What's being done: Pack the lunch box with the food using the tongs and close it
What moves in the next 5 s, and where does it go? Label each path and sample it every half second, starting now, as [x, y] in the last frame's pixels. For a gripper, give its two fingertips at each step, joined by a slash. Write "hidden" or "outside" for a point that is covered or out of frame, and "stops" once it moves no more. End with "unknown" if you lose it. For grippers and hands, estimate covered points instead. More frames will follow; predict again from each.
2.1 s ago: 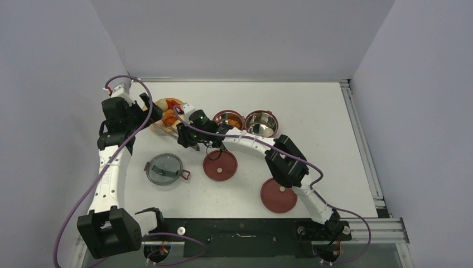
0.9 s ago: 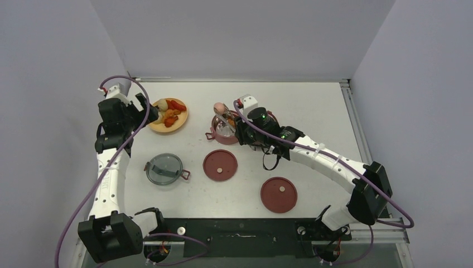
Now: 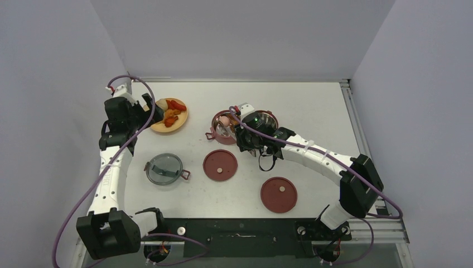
metal tongs: [239, 137] [239, 138] [237, 136] [211, 128] [193, 126] [188, 129] [186, 124] stops
robot's right gripper: [238, 143]/[245, 140] [237, 144]/[246, 140] [235, 141]/[244, 137] [211, 134]/[219, 129] [196, 133]/[203, 128] [189, 135]/[196, 131] [187, 129]/[194, 126] [185, 129]/[192, 128] [189, 133]/[196, 131] [185, 133]/[192, 132] [181, 129]/[187, 128]

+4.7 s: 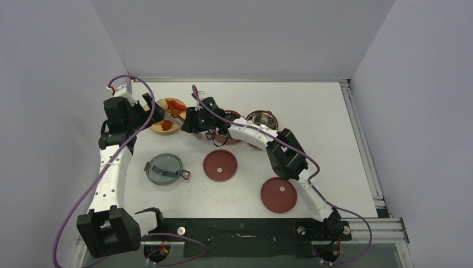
metal tongs: [185, 124] [184, 124] [184, 122] [190, 117] [216, 108] [233, 108] [240, 117] [223, 132] [202, 135] [189, 130] [184, 129]
orange fried nugget: [174, 113] [172, 113] [170, 109] [174, 104] [207, 106] [227, 113] [229, 120] hidden hidden [230, 124] [230, 124]
robot's left gripper: [145, 119]/[164, 110] [145, 119]/[164, 110] [145, 119]/[164, 110] [145, 119]/[164, 110] [145, 119]/[164, 110] [154, 118]/[174, 111] [154, 118]/[174, 111] [152, 119]/[171, 111] stops
robot's right gripper: [182, 130]/[189, 128] [182, 129]/[187, 128] [184, 129]/[189, 127] [189, 125]/[194, 123] [215, 116]/[221, 114] [250, 122]/[255, 120] [249, 128]/[254, 126] [222, 141]/[226, 138] [196, 138]/[199, 135] [183, 134]/[189, 130] [184, 137]/[191, 132]

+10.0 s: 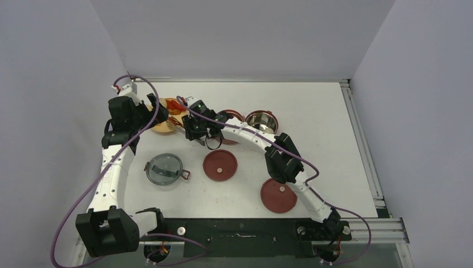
metal tongs: [187, 132] [188, 132] [204, 128] [239, 128] [267, 132] [268, 139] [263, 138] [254, 133] [245, 129] [230, 127] [210, 126]
red-orange meat piece: [175, 121] [176, 121] [190, 114] [228, 111] [257, 116] [259, 126] hidden hidden hidden hidden hidden
robot's left gripper: [148, 119]/[168, 110] [146, 119]/[166, 110] [146, 119]/[165, 110] [153, 118]/[173, 111] [160, 118]/[179, 112] [160, 118]/[179, 112] [160, 119]/[180, 112] [160, 119]/[180, 113] [160, 122]/[179, 115] [169, 129]/[187, 122] [150, 125]/[167, 115]
robot's right gripper: [187, 137]/[192, 135] [188, 137]/[193, 135] [197, 132]/[203, 129] [245, 126]/[252, 123] [266, 139]/[272, 137] [265, 145]/[272, 143] [264, 146]/[274, 144] [266, 143]/[277, 141] [252, 132]/[262, 129] [228, 131]/[237, 127] [202, 130]/[209, 125]

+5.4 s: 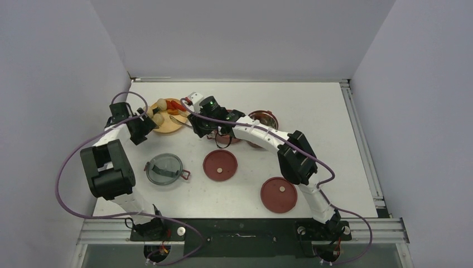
metal tongs: [191, 126] [195, 128] [200, 124] [206, 122] [210, 123] [217, 126] [220, 126] [215, 124] [212, 126] stops
yellow plate: [168, 115] [168, 115] [168, 115] [173, 117] [180, 120] [187, 123] stops
red sausage: [178, 106] [178, 106] [178, 106] [184, 108] [192, 112] [200, 114] [205, 117] [204, 119] [204, 119] hidden hidden
brown chicken wing: [174, 112] [174, 112] [174, 112] [179, 114] [187, 118] [195, 121] [199, 123] stops
small red food piece: [170, 105] [170, 105] [170, 105] [176, 107] [186, 110] [194, 112] [200, 114] stops
cream dumpling: [162, 104] [162, 104] [162, 104] [169, 105] [178, 107] [187, 110] [193, 112] stops
cream dumpling: [158, 118] [158, 118] [158, 118] [162, 119] [170, 120] [177, 122] [181, 123] stops
dark sushi roll: [156, 110] [156, 110] [156, 110] [162, 110] [170, 112] [179, 113] [184, 114] stops
robot's left gripper: [147, 137]/[158, 127] [150, 130]/[155, 125] [153, 131]/[156, 129] [157, 130]/[158, 129] [163, 130]/[164, 130] [170, 133]/[174, 133] [164, 129]/[181, 128] [155, 116]/[177, 113] [155, 113]/[176, 108] stops
robot's right gripper: [195, 131]/[201, 125] [199, 137]/[205, 132] [203, 131]/[209, 127] [207, 127]/[213, 123] [210, 125]/[217, 121] [216, 131]/[223, 128] [215, 128]/[222, 126] [214, 133]/[221, 130] [211, 132]/[218, 130] [211, 134]/[218, 132] [211, 137]/[218, 134]

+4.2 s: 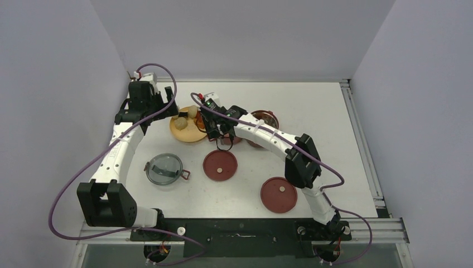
metal tongs: [211, 127] [210, 127] [209, 127] [208, 127] [208, 127] [208, 126] [221, 123] [246, 119] [270, 115] [272, 121] [271, 128]
red sausage: [204, 119] hidden hidden hidden hidden hidden hidden hidden [261, 99] [260, 107] [259, 116]
robot's right gripper: [211, 135]/[218, 132] [210, 135]/[217, 132] [209, 134]/[216, 132] [205, 137]/[212, 134] [206, 137]/[213, 134] [206, 135]/[212, 133] [205, 135]/[211, 133] [211, 125]/[218, 123] [265, 118]/[272, 117] [270, 133]/[276, 132] [268, 135]/[274, 134]

